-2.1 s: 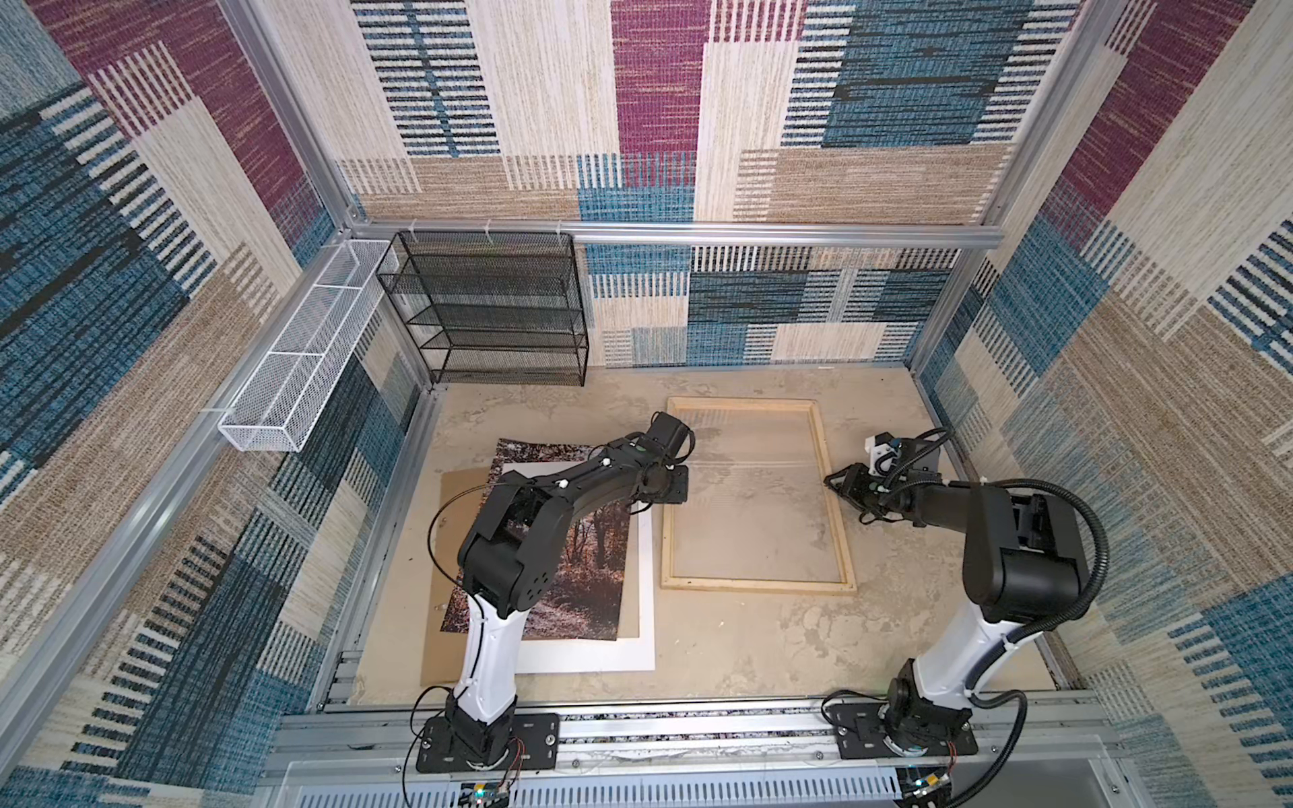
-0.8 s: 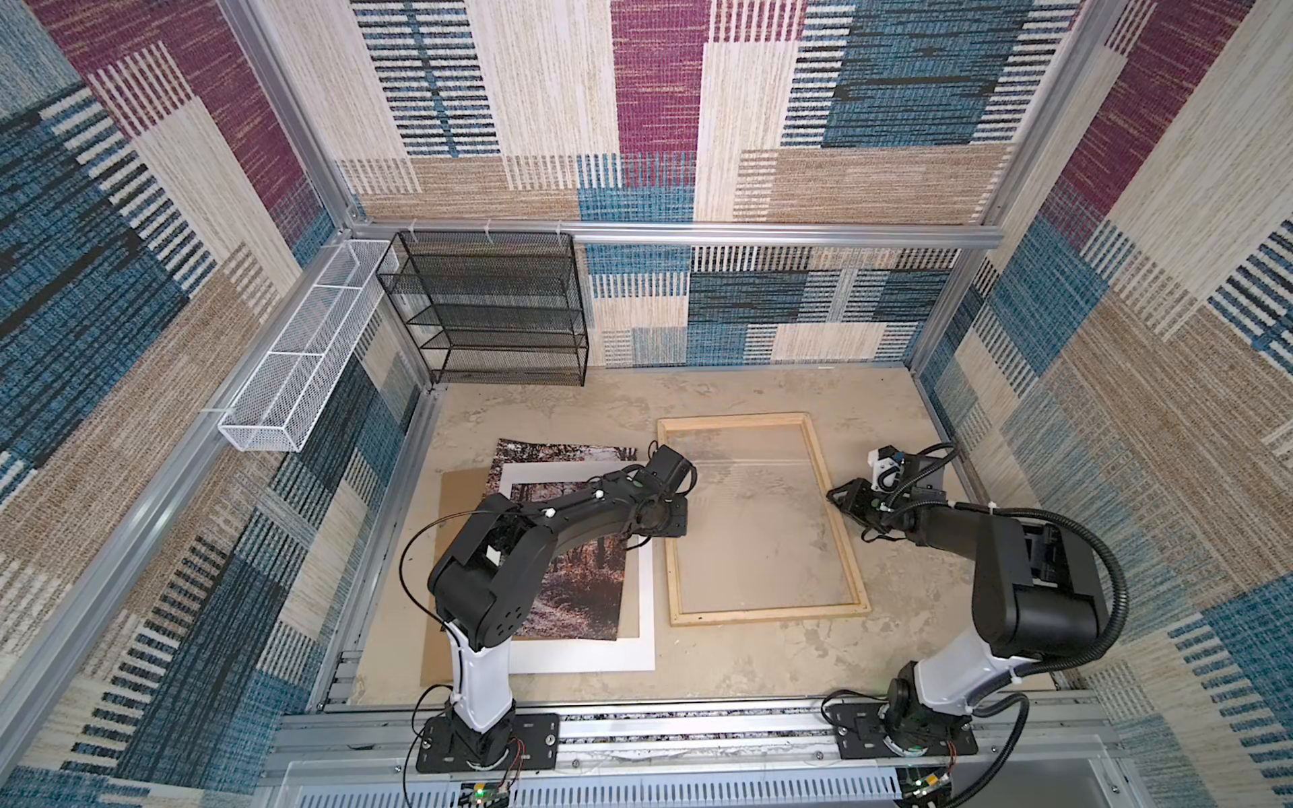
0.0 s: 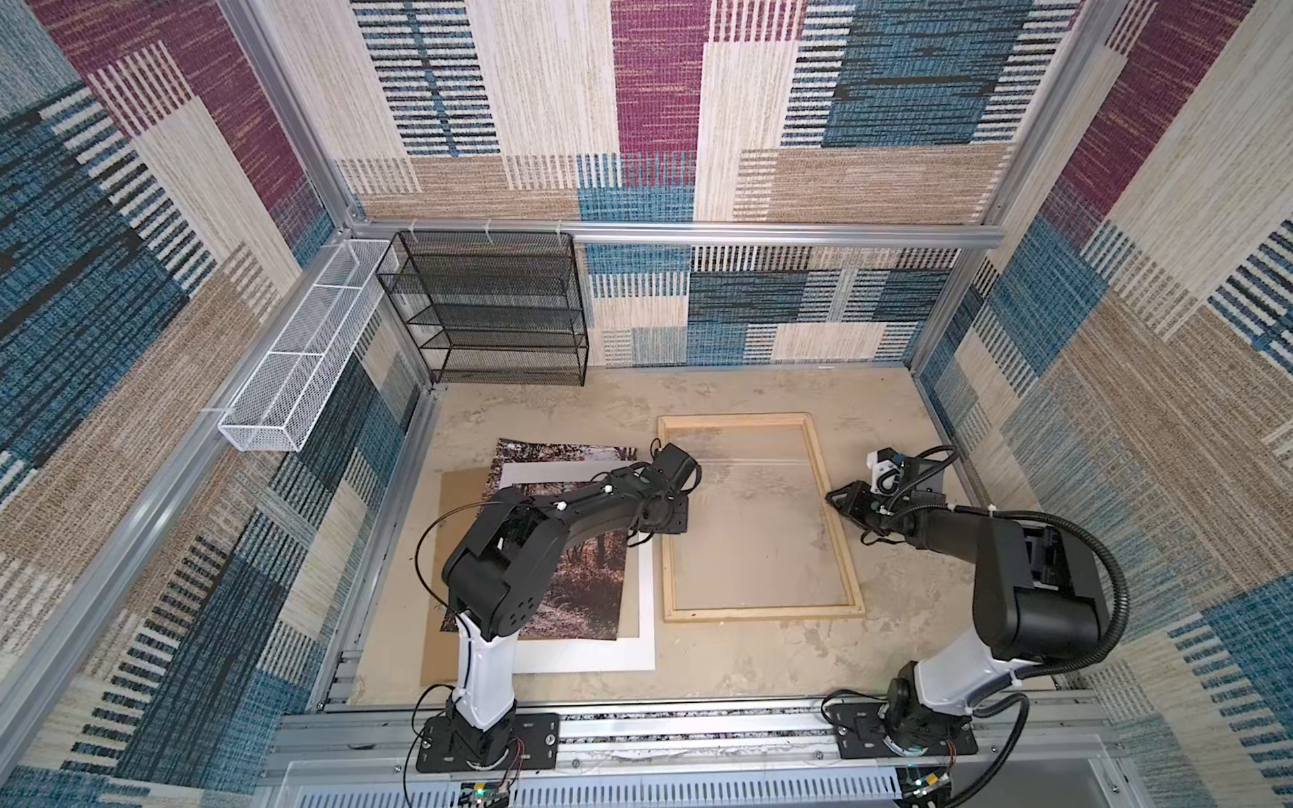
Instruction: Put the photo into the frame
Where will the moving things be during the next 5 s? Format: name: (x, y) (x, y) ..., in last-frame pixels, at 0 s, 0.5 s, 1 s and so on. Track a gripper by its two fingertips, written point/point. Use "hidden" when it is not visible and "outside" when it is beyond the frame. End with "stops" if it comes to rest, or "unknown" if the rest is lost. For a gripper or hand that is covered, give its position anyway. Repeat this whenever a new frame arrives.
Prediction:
wooden picture frame: (750, 513) (747, 513) (747, 513) (747, 513) (747, 513) (747, 513) (749, 513) (759, 513) (778, 513) stops
robot's left gripper: (662, 519)/(677, 520) (661, 506)/(685, 508) (648, 481)/(673, 483) (589, 490)/(615, 490) (558, 498)/(582, 495) (609, 509)/(630, 504) (644, 507)/(664, 504) (674, 516)/(693, 513) (684, 506)/(705, 503) (632, 505)/(654, 502) (615, 481)/(637, 478)
robot's right gripper: (826, 496)/(835, 502) (827, 486)/(839, 493) (830, 452)/(850, 459) (801, 456)/(820, 461) (703, 471)/(719, 472) (654, 478)/(669, 477) (683, 466)/(698, 466) (746, 449)/(761, 451) (752, 455)/(767, 457) (700, 473)/(716, 474) (668, 486)/(686, 487)

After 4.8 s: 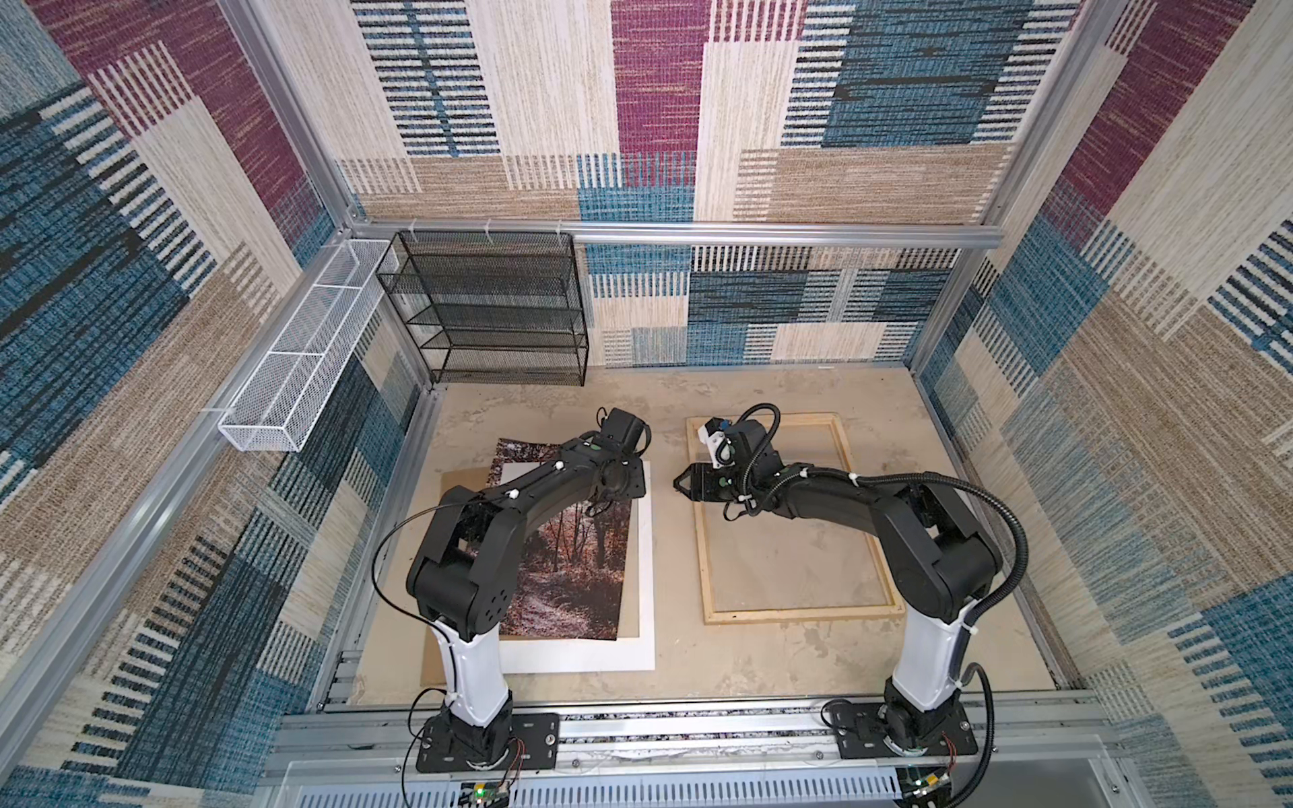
robot's left gripper: (615, 488)/(637, 485) (612, 470)/(634, 468) (619, 503)/(639, 499) (635, 511)/(655, 507) (642, 507)/(659, 504) (648, 511)/(661, 508) (634, 506)/(653, 502) (532, 502)/(555, 495) (519, 514)/(541, 506) (522, 515)/(543, 507) (534, 513)/(554, 505)
robot's right gripper: (676, 482)/(694, 483) (657, 486)/(674, 487) (653, 495)/(670, 497) (654, 500)/(670, 503) (660, 501)/(675, 505) (661, 500)/(675, 505) (658, 499)/(674, 505) (654, 504)/(671, 509) (648, 519)/(665, 523) (639, 514)/(655, 520) (634, 502)/(649, 507)

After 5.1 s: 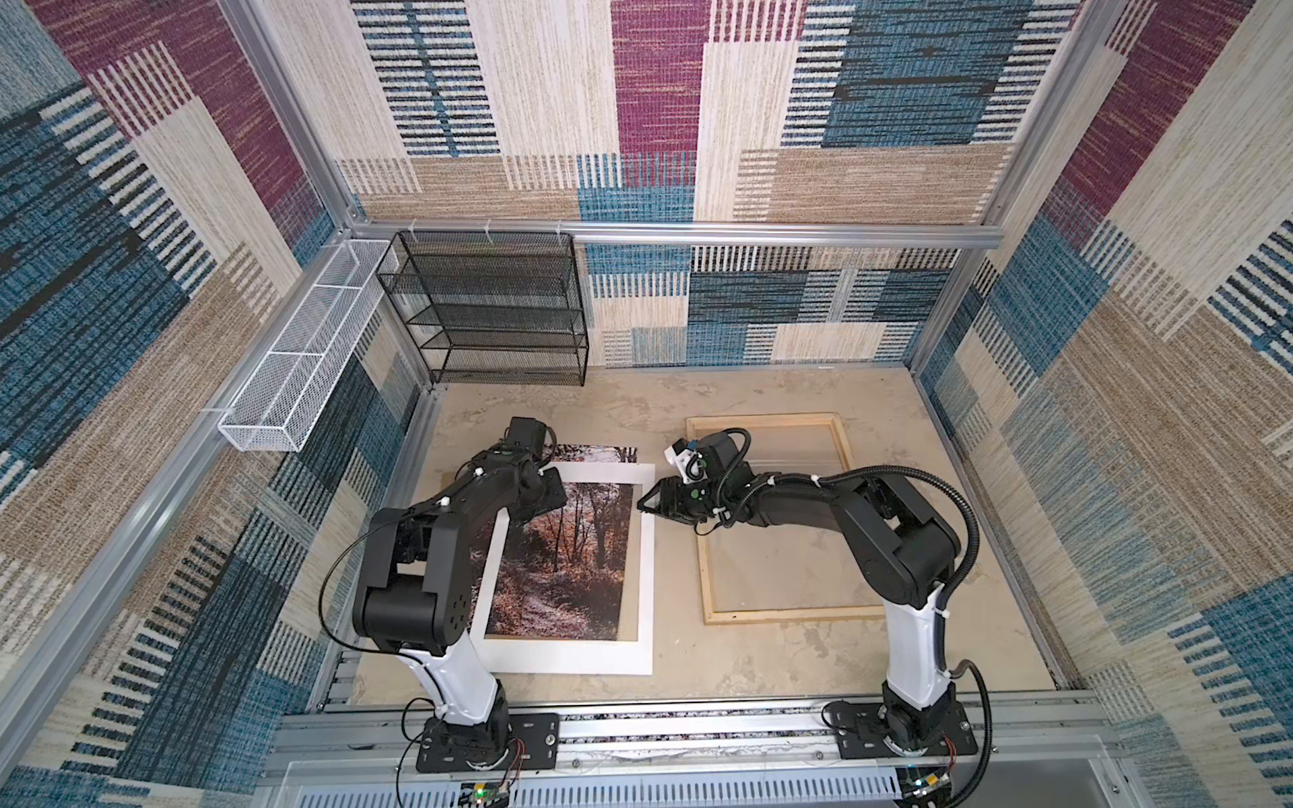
robot's left gripper: (539, 508)/(559, 500) (517, 505)/(538, 498) (510, 511)/(530, 503) (512, 510)/(532, 502) (512, 510)/(532, 502) (513, 509)/(533, 501) (515, 507)/(534, 499) (516, 506)/(535, 498) (518, 504)/(538, 496) (523, 499)/(542, 490) (526, 488)/(545, 479)
robot's right gripper: (638, 505)/(654, 511) (644, 513)/(661, 518) (642, 515)/(659, 520) (635, 513)/(649, 519) (627, 493)/(641, 499) (645, 505)/(662, 512) (631, 505)/(646, 512) (624, 494)/(637, 502) (628, 471)/(643, 477) (647, 485)/(666, 490) (651, 496)/(669, 501)

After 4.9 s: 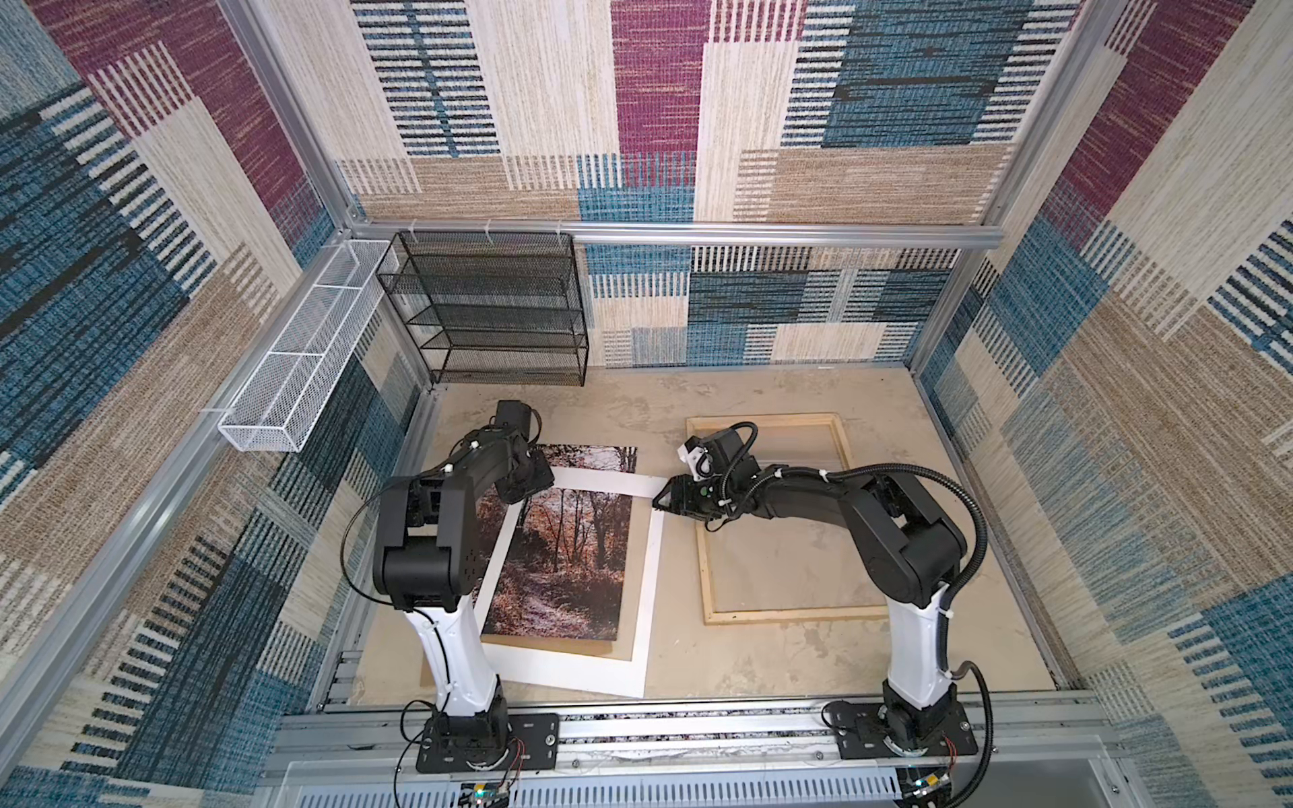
white mat border: (572, 574) (578, 559) (587, 548) (590, 547) (590, 547) (591, 546) (591, 547) (590, 549) (591, 547) (592, 545) (604, 541)
robot's left gripper: (526, 492)/(545, 483) (516, 503)/(536, 494) (513, 538)/(535, 529) (496, 560)/(522, 550) (505, 573)/(530, 563) (514, 572)/(538, 562) (512, 578)/(539, 567) (502, 577)/(531, 565) (508, 577)/(536, 564) (514, 573)/(540, 560) (536, 570)/(561, 557)
robot's right gripper: (654, 502)/(672, 507) (641, 470)/(659, 474) (642, 450)/(659, 452) (653, 483)/(671, 481) (656, 524)/(674, 521) stops

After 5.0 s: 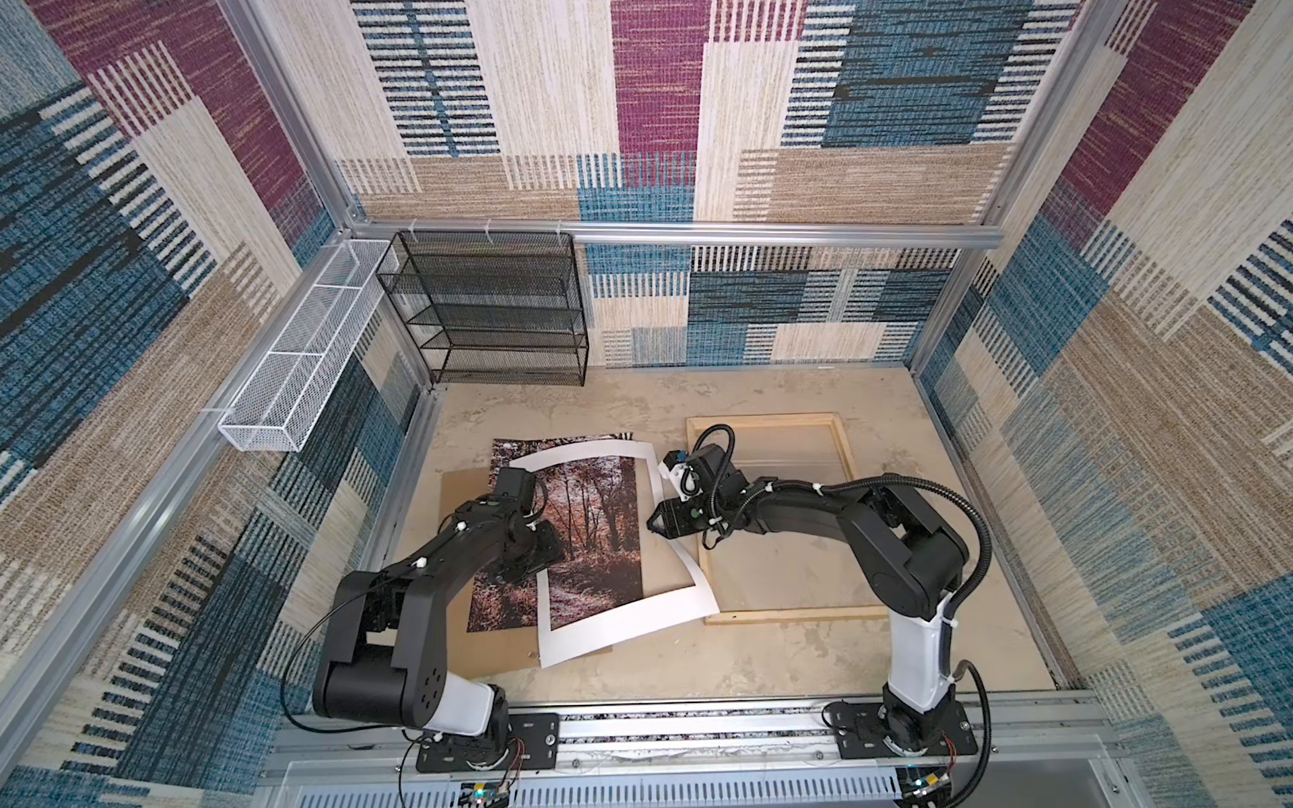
white mat border: (604, 541) (610, 535) (612, 531) (612, 526) (615, 522) (573, 560) (562, 570) stops
robot's left gripper: (536, 570)/(561, 557) (547, 566)/(561, 558) (545, 556)/(558, 549) (545, 546)/(563, 537) (545, 539)/(563, 530) (550, 525)/(568, 516) (527, 535)/(550, 522) (518, 571)/(539, 560) (504, 591)/(525, 578) stops
robot's right gripper: (650, 525)/(669, 521) (650, 525)/(669, 520) (651, 524)/(670, 519) (649, 522)/(668, 517) (649, 522)/(668, 517) (650, 522)/(668, 517) (651, 523)/(671, 517) (641, 533)/(657, 528) (635, 542)/(649, 538) (628, 546)/(641, 544) (623, 544)/(634, 544)

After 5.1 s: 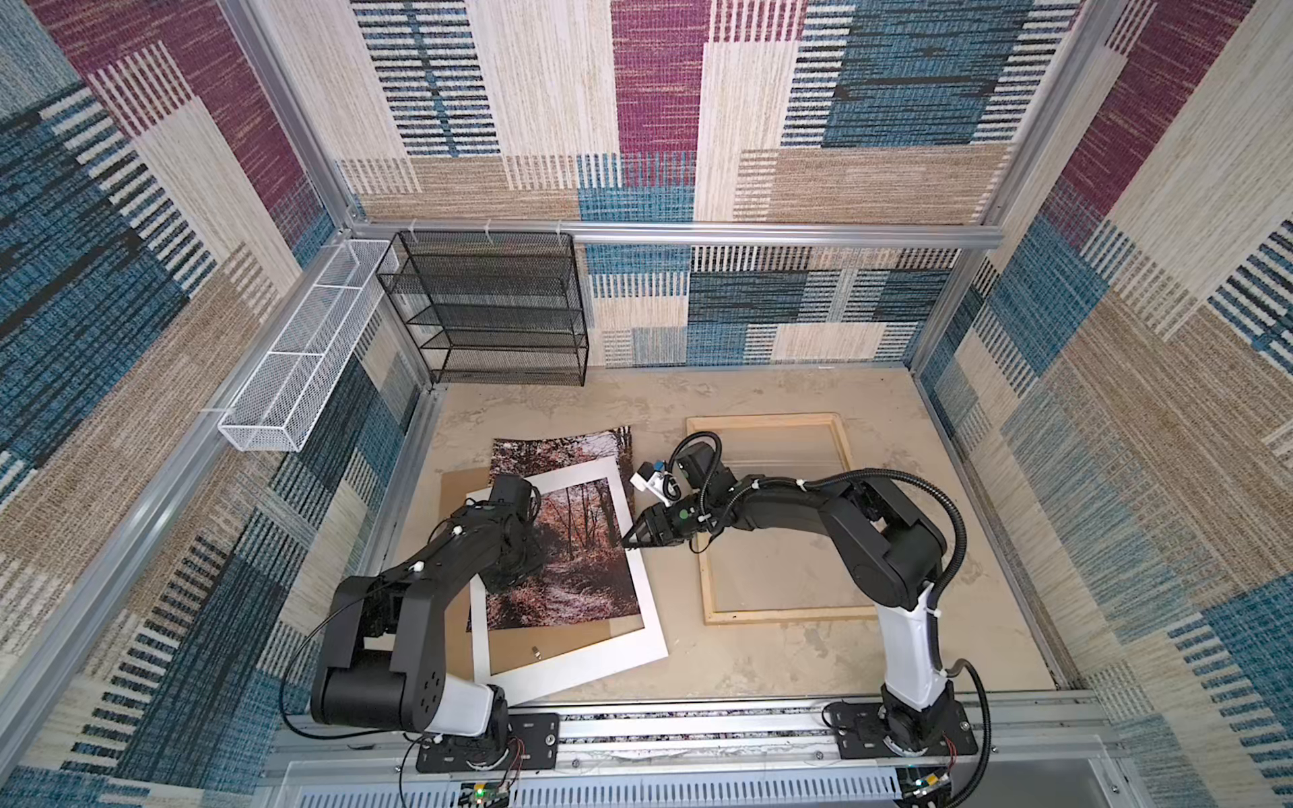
white mat border: (556, 572) (557, 574) (558, 575) (558, 576) (562, 572) (568, 568) (574, 565) (580, 561) (580, 555) stops
robot's left gripper: (511, 586)/(529, 574) (511, 585)/(529, 573) (534, 560)/(554, 548) (597, 544)/(615, 536) (622, 527)/(640, 519) (633, 522)/(648, 514) (635, 518)/(649, 510) (642, 510)/(655, 503) (645, 500)/(657, 493) (650, 491)/(661, 484) (611, 484)/(628, 476)
robot's right gripper: (623, 544)/(634, 543) (631, 552)/(643, 552) (633, 553)/(646, 552) (632, 552)/(645, 552) (633, 556)/(645, 556) (641, 549)/(652, 550) (648, 528)/(663, 530) (651, 512)/(669, 513) (645, 509)/(660, 510) (647, 501)/(662, 503) (653, 494)/(669, 497)

